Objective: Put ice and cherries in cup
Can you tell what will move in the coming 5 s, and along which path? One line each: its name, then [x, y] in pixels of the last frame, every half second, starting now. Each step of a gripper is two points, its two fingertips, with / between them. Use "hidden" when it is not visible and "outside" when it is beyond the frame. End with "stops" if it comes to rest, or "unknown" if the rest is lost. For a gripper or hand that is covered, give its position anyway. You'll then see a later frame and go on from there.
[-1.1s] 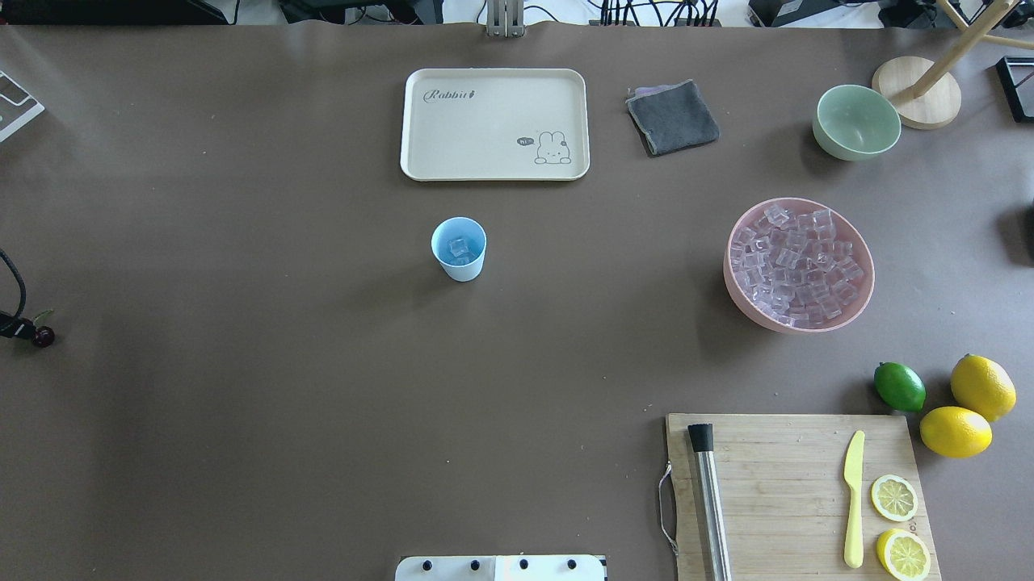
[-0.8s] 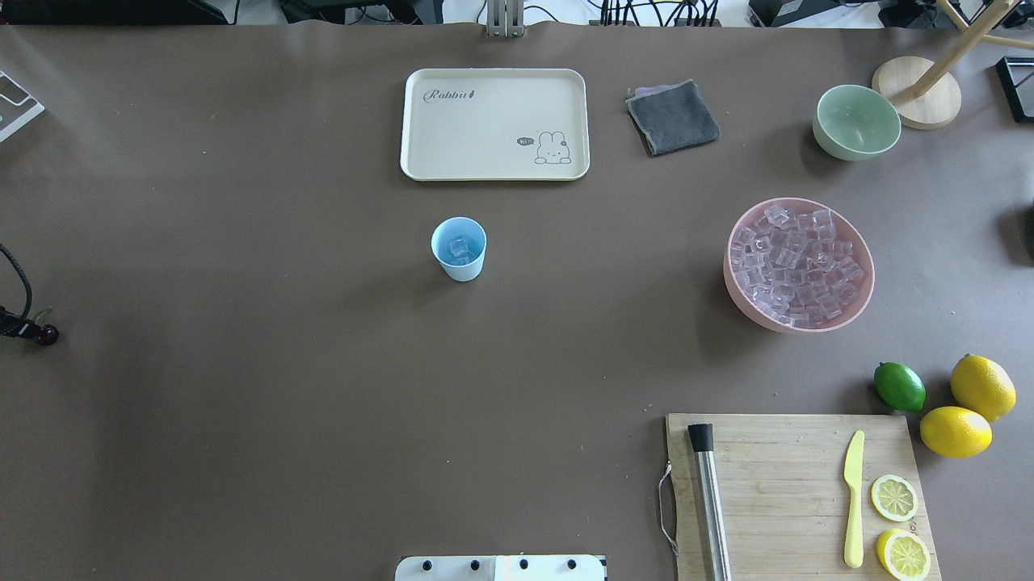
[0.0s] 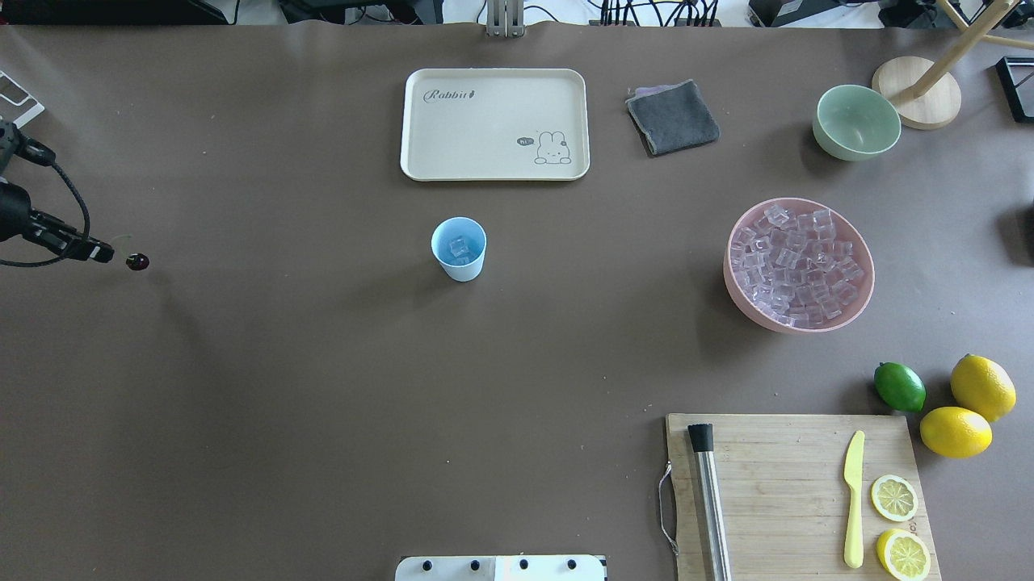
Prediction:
pair of dark red cherries: [137, 260] [226, 178] [346, 141] [447, 182] [469, 210] [463, 219] [460, 232] [460, 252] stops
robot's left gripper: [84, 249]/[94, 256] [182, 149]/[193, 154] [306, 119]/[317, 124] [423, 170]/[436, 176] [440, 199]/[453, 205] [432, 206]/[444, 212] [431, 216]/[445, 223] [417, 210]/[457, 232] [342, 152]/[392, 170] [193, 98]/[244, 109] [28, 66]/[85, 76]
robot's right gripper: outside outside [1032, 152]/outside [1025, 150]/outside [1026, 153]/outside [1027, 155]/outside [1028, 156]/outside [1029, 154]/outside [1027, 153]/outside [1021, 155]/outside [1013, 156]/outside

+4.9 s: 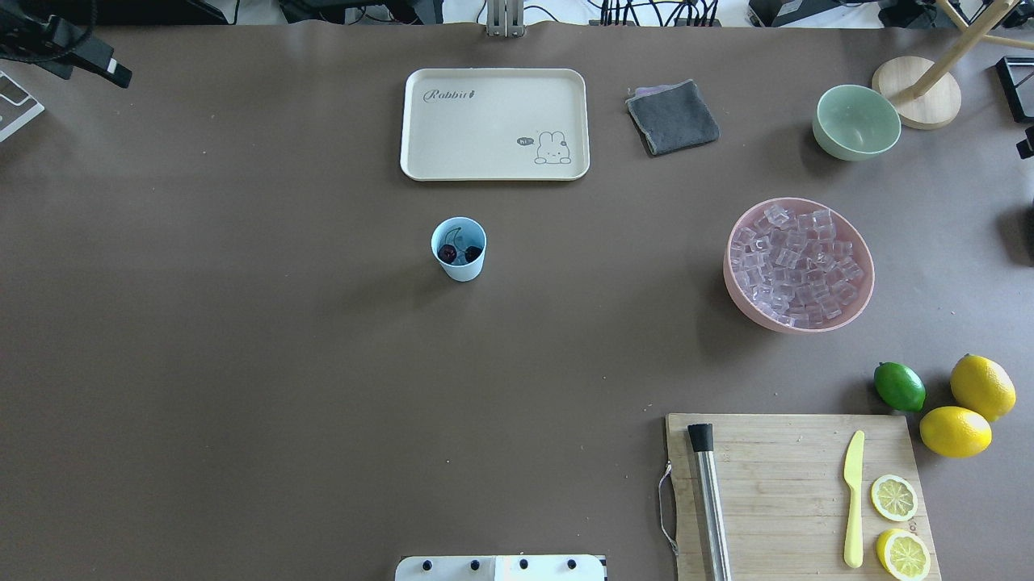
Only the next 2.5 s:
robot's left gripper: [50, 68]/[107, 78] outside outside outside outside outside
robot's right gripper: [1015, 156]/outside [1010, 152]/outside [1027, 168]/outside [998, 176]/outside [982, 161]/outside [994, 144]/outside

